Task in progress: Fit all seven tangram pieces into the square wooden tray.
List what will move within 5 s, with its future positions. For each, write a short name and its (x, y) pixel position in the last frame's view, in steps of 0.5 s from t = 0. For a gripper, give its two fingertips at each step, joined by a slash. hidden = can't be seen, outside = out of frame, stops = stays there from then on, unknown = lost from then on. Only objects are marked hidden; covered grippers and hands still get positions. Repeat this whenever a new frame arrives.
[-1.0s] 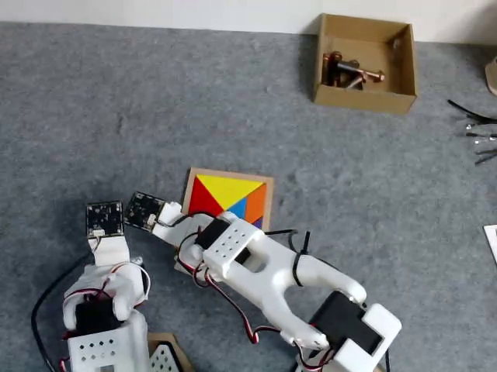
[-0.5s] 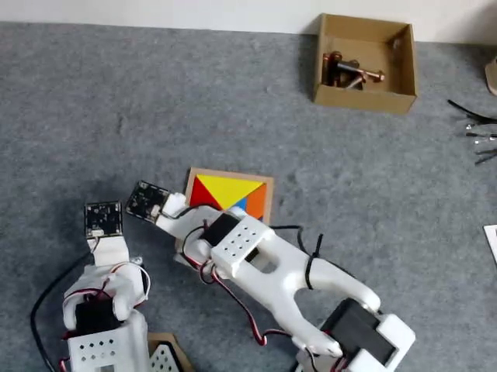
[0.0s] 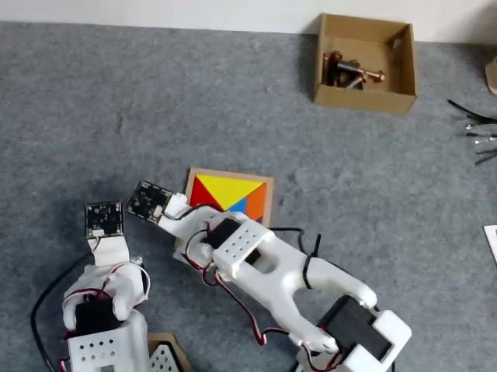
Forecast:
left gripper: (119, 273)/(127, 273) (119, 273)/(127, 273) (130, 273)/(138, 274) (139, 274)/(147, 275) stops
right gripper: (207, 241)/(215, 231) (214, 236)/(222, 227) (253, 207)/(264, 200) (300, 218)/(313, 214) (330, 257)/(342, 255) (328, 259)/(340, 257) (324, 265)/(336, 263) (324, 265)/(336, 262) (325, 265)/(337, 263) (327, 270)/(337, 268) (332, 271)/(342, 271)

